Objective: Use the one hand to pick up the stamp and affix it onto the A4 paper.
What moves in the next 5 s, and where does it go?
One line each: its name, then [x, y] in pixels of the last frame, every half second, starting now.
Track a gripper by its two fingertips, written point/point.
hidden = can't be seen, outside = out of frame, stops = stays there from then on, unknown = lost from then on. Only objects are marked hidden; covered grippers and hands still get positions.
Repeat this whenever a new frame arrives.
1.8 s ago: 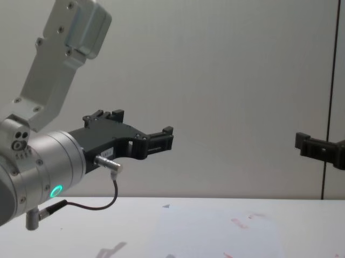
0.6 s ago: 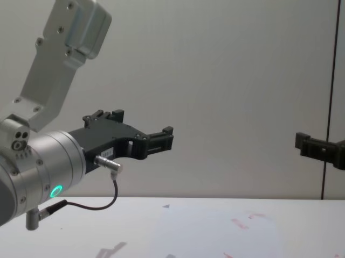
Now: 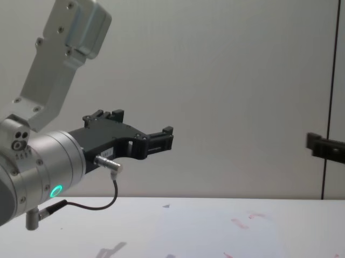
wooden stamp: hidden hidden hidden hidden hidden hidden hidden hidden hidden [335, 221] [292, 226]

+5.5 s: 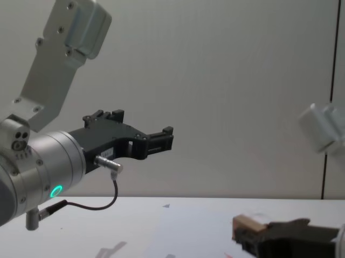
wooden stamp: [249, 230] [244, 252] [241, 239] [247, 200] [278, 177] [326, 187] [344, 195] hidden hidden hidden hidden
right gripper: [237, 235]/[251, 228] [233, 255]/[247, 251] [230, 243]/[244, 238] [235, 204]/[249, 198] [265, 180]/[279, 174] [300, 185]/[313, 179] outside outside outside outside outside

